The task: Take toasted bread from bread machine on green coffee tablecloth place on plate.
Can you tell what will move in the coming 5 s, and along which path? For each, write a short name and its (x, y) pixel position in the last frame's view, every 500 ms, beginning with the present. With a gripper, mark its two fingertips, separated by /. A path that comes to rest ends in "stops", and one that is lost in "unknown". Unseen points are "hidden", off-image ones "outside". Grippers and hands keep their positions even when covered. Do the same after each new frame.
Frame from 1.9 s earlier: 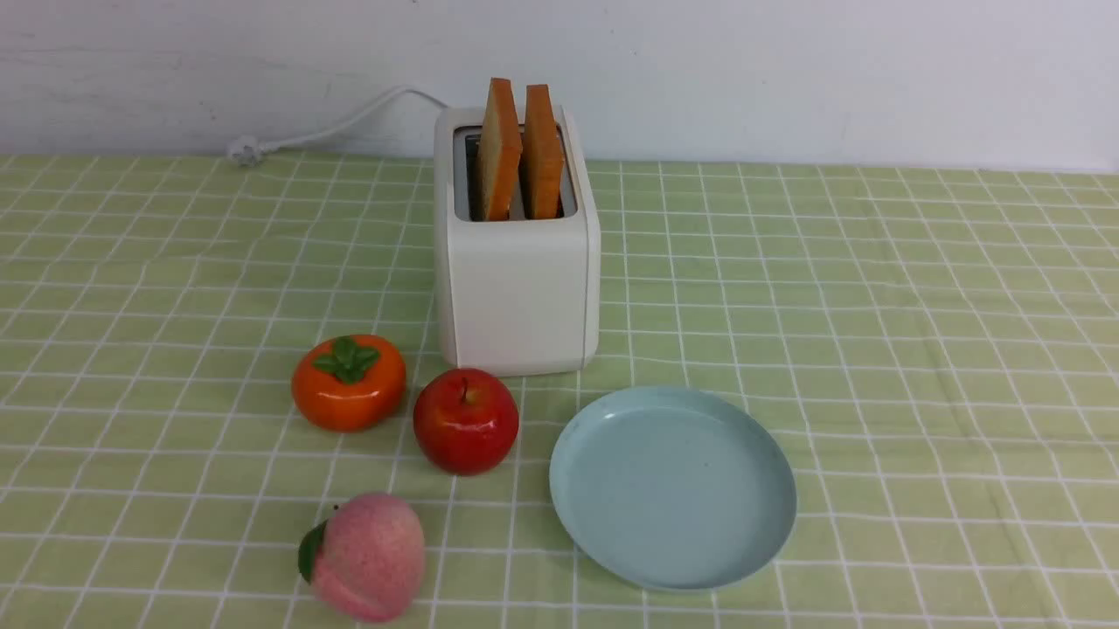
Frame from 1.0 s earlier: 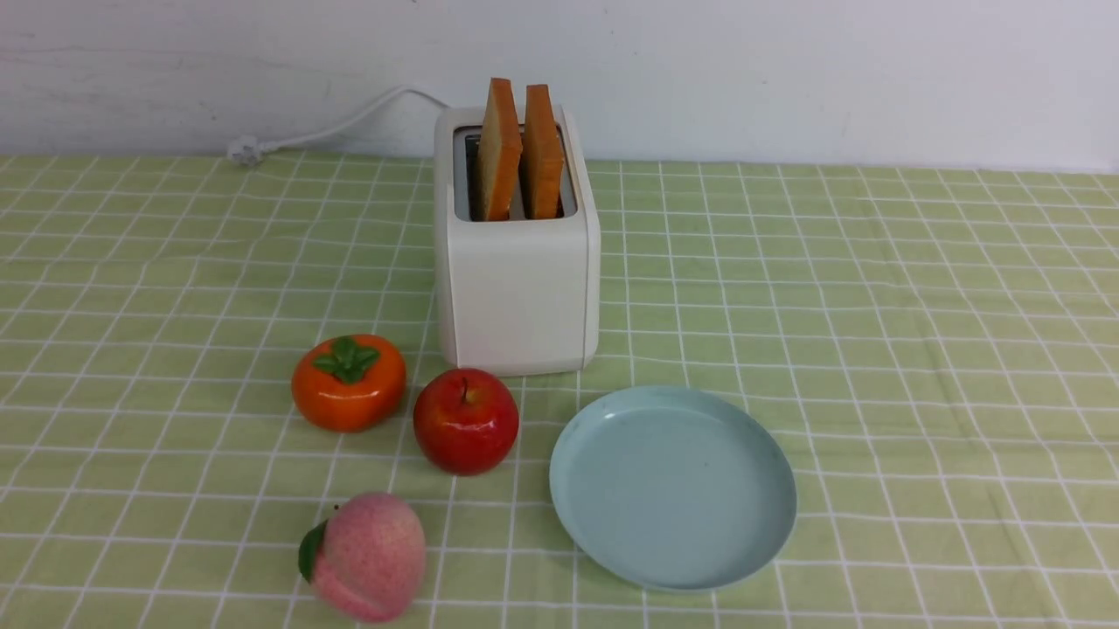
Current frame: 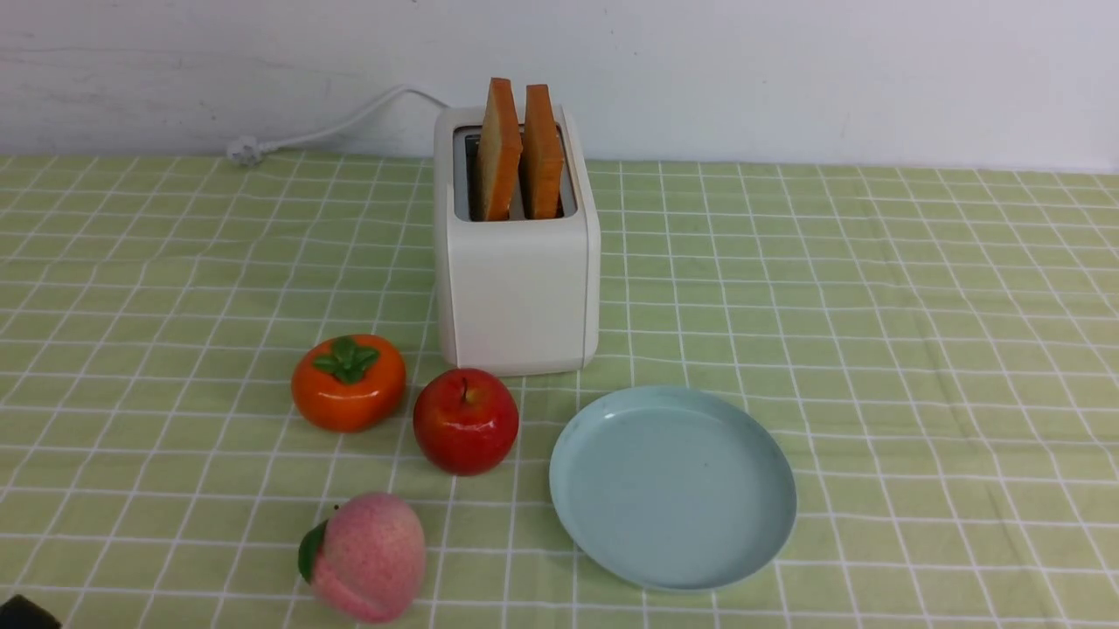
toasted bread slice: (500, 154) (500, 154) (500, 154) (500, 154) (500, 154) (492, 153) (486, 134) (480, 88) (474, 43) (533, 70) (625, 297)
robot's left gripper: (29, 626)/(31, 625) outside (71, 425)/(71, 425) (312, 283)/(318, 285) (454, 179)/(530, 201) (486, 151)/(539, 168) (465, 156)/(514, 170) (486, 156)/(525, 164) (484, 121)/(498, 122) (502, 7)/(519, 8) (616, 293)/(631, 293)
robot's right gripper: outside outside outside outside outside outside outside outside outside outside (1078, 549)/(1080, 548)

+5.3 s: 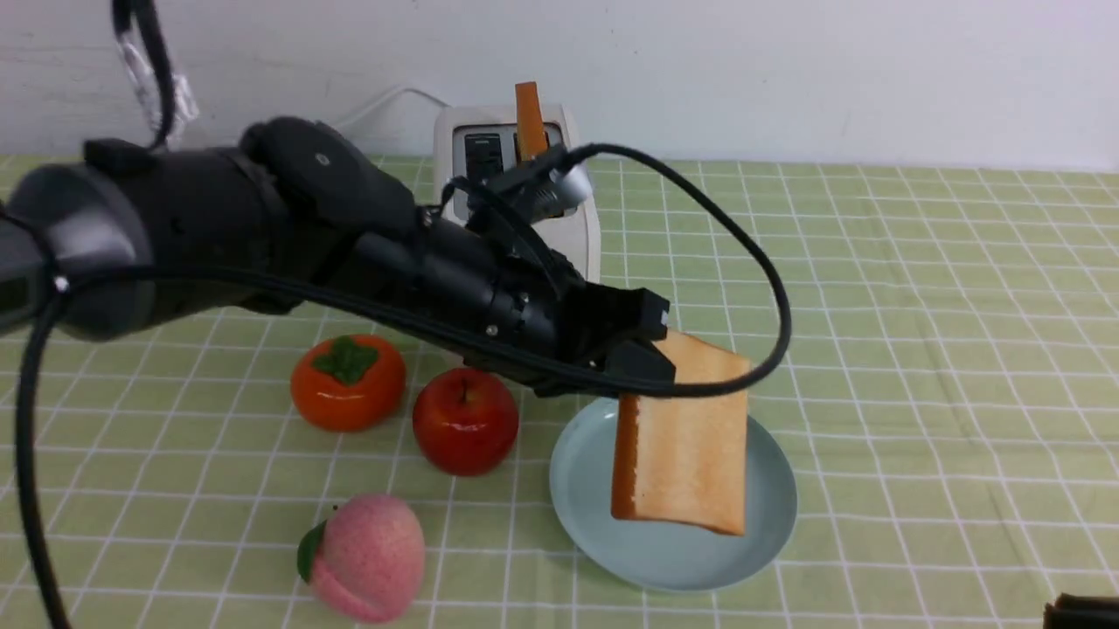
toasted bread slice: (680, 433) (669, 454) (658, 475) (649, 491) stops
toasted bread slice: (535, 155) (535, 155) (535, 155) (535, 155) (535, 155) (535, 155) (529, 154) (529, 94) (537, 63) (575, 204) (612, 345)
robot's left gripper: (653, 386)/(666, 384) (678, 409)/(695, 410) (622, 362)/(697, 393) (519, 307)/(519, 307) (138, 480)/(138, 480) (139, 620)/(139, 620) (140, 627)/(140, 627) stops
robot's right gripper: (1062, 627)/(1063, 627) outside outside outside (853, 423)/(855, 422) (556, 184)/(590, 171) (498, 168)/(547, 150) (520, 163)/(534, 158) outside (801, 298)/(815, 296) (695, 368)/(706, 371)

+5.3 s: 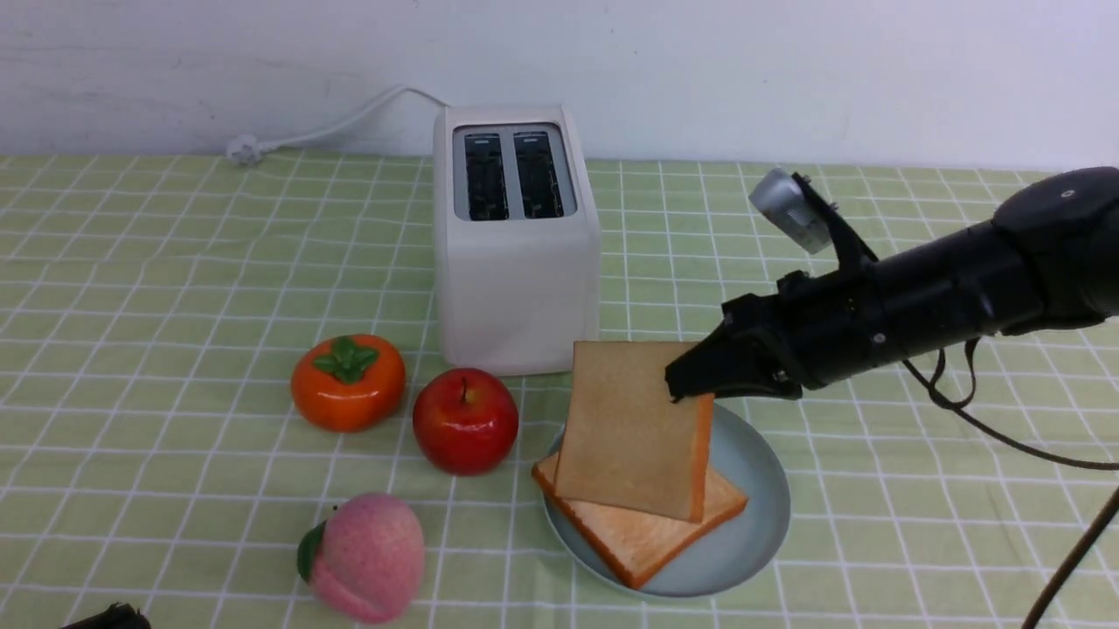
toasted bread slice: (635, 430) (646, 449) (651, 468) stops
light blue plate: (666, 494) (647, 502) stops
robot's left gripper: outside outside outside (148, 613)/(148, 613) (149, 614)/(149, 614) (149, 614)/(149, 614) (151, 618)/(151, 618) (151, 619)/(153, 621) (151, 619)/(153, 622) outside outside
robot's right gripper: (670, 383)/(680, 387) (685, 417)/(712, 427) (875, 369)/(909, 371) outside outside outside outside stops

